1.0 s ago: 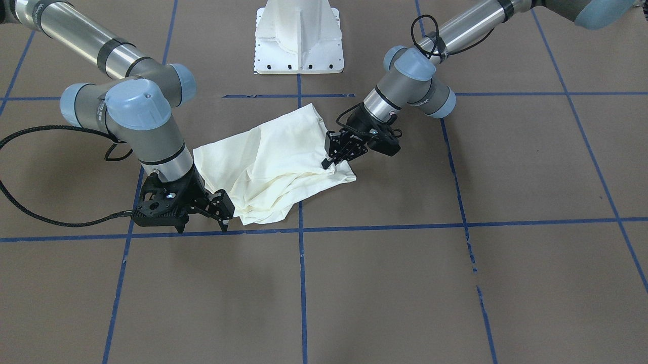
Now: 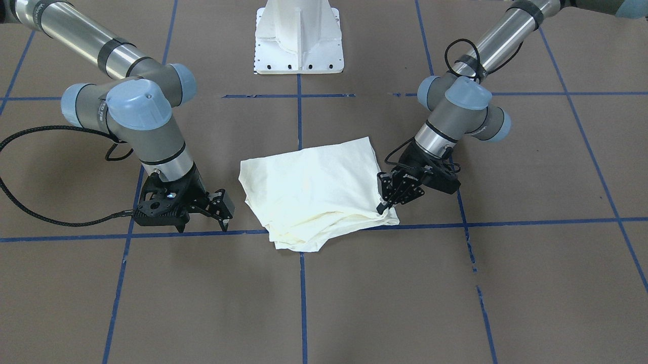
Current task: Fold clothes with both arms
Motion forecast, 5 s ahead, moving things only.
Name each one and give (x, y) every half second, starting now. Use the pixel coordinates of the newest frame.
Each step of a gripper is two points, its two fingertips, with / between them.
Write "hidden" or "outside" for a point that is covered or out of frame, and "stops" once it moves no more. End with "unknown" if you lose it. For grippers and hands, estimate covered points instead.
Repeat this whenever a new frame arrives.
robot's left gripper: (380, 213)/(380, 213) (394, 213)/(377, 207) (369, 184)/(344, 175) (345, 157)/(321, 147) (360, 158)/(336, 150) (370, 157)/(347, 149) (395, 166)/(370, 155) (470, 179)/(442, 164) (564, 182)/(529, 165) outside/(633, 170) outside
robot's right gripper: (225, 228)/(185, 229) (225, 228)/(185, 229) (225, 228)/(185, 229) (225, 228)/(185, 229) (225, 228)/(186, 229) (225, 228)/(185, 229) (223, 227)/(184, 228) (171, 224)/(130, 227) (25, 202)/outside outside outside

